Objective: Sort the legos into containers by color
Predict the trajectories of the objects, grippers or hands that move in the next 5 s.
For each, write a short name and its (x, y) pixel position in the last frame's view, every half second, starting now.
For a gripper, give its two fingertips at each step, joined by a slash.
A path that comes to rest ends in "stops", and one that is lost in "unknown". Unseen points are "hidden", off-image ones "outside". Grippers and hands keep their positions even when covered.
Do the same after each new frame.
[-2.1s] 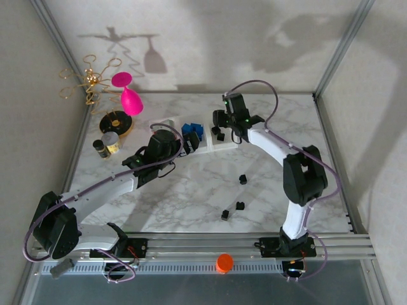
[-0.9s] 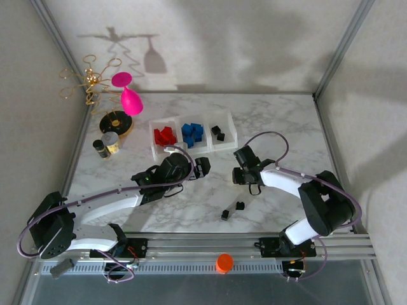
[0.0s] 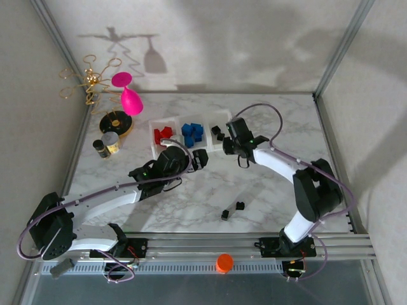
black lego brick: (240, 206) (240, 206) (240, 206) (240, 206) (240, 206) (240, 206) hidden hidden hidden hidden (223, 128)
robot's left gripper: (183, 156)/(203, 152) (174, 147)/(194, 141) (175, 144)/(195, 138) (178, 144)/(198, 139) (182, 165)/(201, 163) (180, 172)/(199, 170) (180, 173)/(200, 171) (182, 170)/(201, 168) (178, 157)/(198, 153) (174, 149)/(194, 144) (176, 147)/(196, 142)
robot's right gripper: (228, 145)/(232, 145) (224, 127)/(228, 127) (220, 124)/(228, 124) (223, 122)/(233, 122) (228, 167)/(242, 166) (234, 197)/(248, 198) (237, 202)/(244, 202) (232, 182)/(238, 182) (229, 140)/(235, 140) (221, 122)/(228, 122) (217, 117)/(228, 117)

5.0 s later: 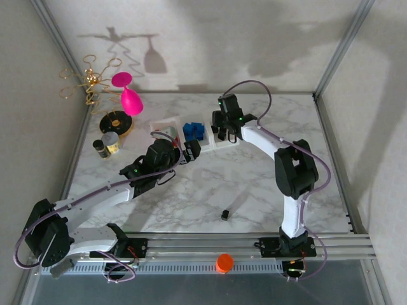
black lego brick: (225, 215) (225, 215) (225, 215) (225, 215) (225, 215) hidden hidden hidden hidden (218, 125) (218, 125)
robot's left gripper: (176, 147)/(196, 142) (179, 154)/(199, 151) (174, 172)/(194, 170) (171, 177)/(191, 174) (171, 177)/(191, 175) (171, 177)/(191, 175) (175, 167)/(195, 165) (178, 149)/(199, 146) (176, 146)/(196, 142) (152, 138)/(173, 131) (93, 161)/(113, 146)
robot's right gripper: (217, 117)/(228, 117) (220, 142)/(234, 142) (219, 190)/(235, 188) (218, 208)/(233, 208) (222, 212)/(228, 212) (220, 202)/(225, 201) (221, 164)/(226, 164) (224, 128)/(229, 128) (217, 119)/(226, 119) (240, 111)/(261, 114) (286, 143)/(307, 152)

